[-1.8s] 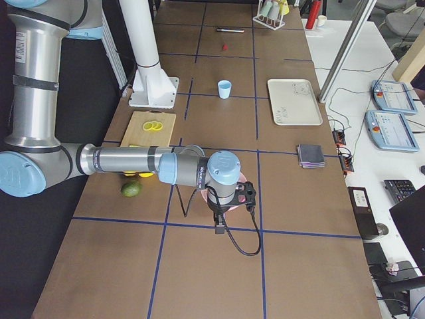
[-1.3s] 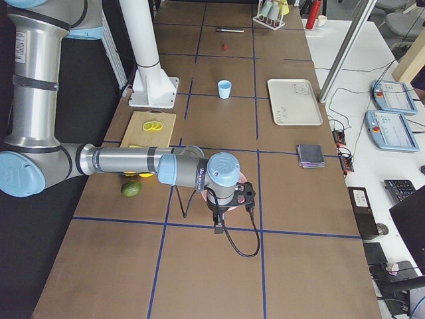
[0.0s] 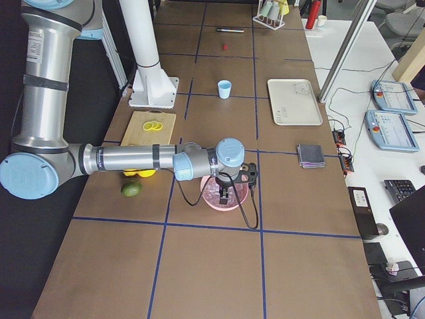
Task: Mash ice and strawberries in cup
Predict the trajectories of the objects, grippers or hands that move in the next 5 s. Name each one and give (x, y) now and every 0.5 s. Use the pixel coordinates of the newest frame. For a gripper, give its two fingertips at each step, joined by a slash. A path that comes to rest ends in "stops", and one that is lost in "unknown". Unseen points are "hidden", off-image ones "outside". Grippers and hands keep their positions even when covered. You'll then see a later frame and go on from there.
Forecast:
clear ice cube: (213, 194) (213, 194) (213, 194) (214, 192) (214, 189) (215, 187) hidden hidden hidden (220, 78) hidden
robot's right gripper: (224, 177)/(223, 199) (222, 173)/(218, 191) (221, 176)/(216, 193) (220, 178)/(216, 192) (220, 179)/(216, 192) (220, 183)/(218, 188) (218, 157)/(216, 162) (218, 109)/(216, 114) (218, 79)/(216, 83) (222, 74)/(220, 78) (224, 78)/(222, 81)

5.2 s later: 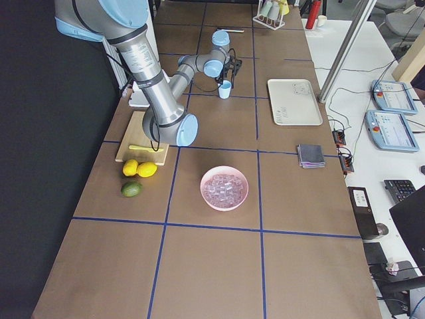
clear ice cube: (226, 192) (226, 192) (226, 192) (226, 192) (226, 192) (226, 192) (226, 191) (226, 190) (226, 183) (224, 140) (221, 98)
robot's right gripper: (224, 78)/(222, 83) (230, 79)/(224, 91) (234, 101)/(230, 116) (232, 135)/(233, 152) (228, 164)/(232, 181) (221, 174)/(224, 192) (222, 178)/(224, 196) (222, 183)/(223, 194) (223, 180)/(224, 186) (223, 145)/(224, 150) (223, 93)/(221, 97)

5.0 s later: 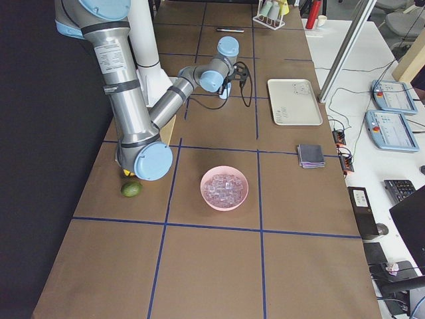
clear ice cube: (221, 94) (219, 85) (217, 78) hidden hidden hidden hidden hidden hidden hidden hidden
robot's right gripper: (222, 90)/(221, 94) (219, 73)/(217, 77) (220, 76)/(219, 80) (222, 79)/(220, 82) (223, 79)/(221, 83) (227, 76)/(222, 86) (236, 90)/(233, 104) (231, 126)/(231, 142) (228, 161)/(228, 178) (230, 173)/(227, 190) (233, 175)/(230, 192)

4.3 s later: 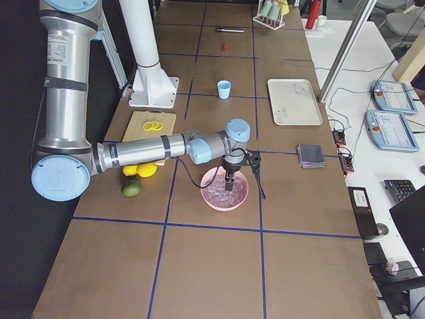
clear ice cube: (231, 193) (231, 193) (231, 193) (231, 192) (230, 190) (229, 179) (226, 140) (224, 101) (217, 77) hidden hidden
robot's right gripper: (229, 171)/(228, 189) (232, 175)/(229, 192) (232, 175)/(230, 191) (231, 177)/(229, 192) (230, 181)/(229, 191) (229, 182)/(229, 187) (231, 147)/(231, 152) (227, 96)/(227, 101) (217, 70)/(216, 74) (218, 63)/(216, 67) (223, 71)/(222, 75)

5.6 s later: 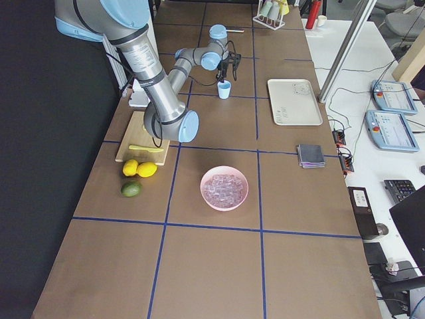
robot's left gripper: outside/(228, 2) outside/(228, 2) (229, 9)/(229, 13) (228, 28)/(227, 33) (225, 38)/(225, 44) (225, 45)/(225, 51) (225, 45)/(224, 51) (224, 48)/(224, 50) (230, 52)/(230, 53) (229, 65)/(231, 66) (226, 77)/(227, 78)
robot's right gripper: (224, 78)/(222, 82) (226, 72)/(221, 84) (235, 82)/(230, 96) (239, 104)/(236, 119) (237, 114)/(235, 130) stops

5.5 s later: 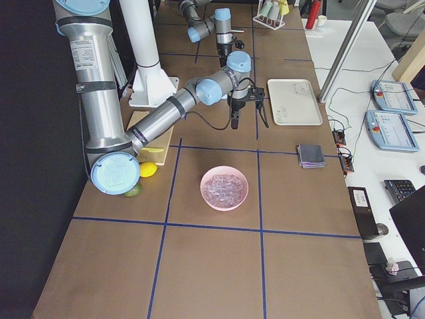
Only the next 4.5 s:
robot's left gripper: (226, 78)/(228, 79) (228, 66)/(233, 69) (242, 36)/(244, 39) (243, 21)/(241, 26) (241, 19)/(239, 25) (236, 24)/(235, 29) (234, 26)/(234, 32) stops
robot's right gripper: (237, 112)/(235, 128) (237, 112)/(235, 128) (239, 115)/(236, 131) (239, 128)/(239, 145) stops

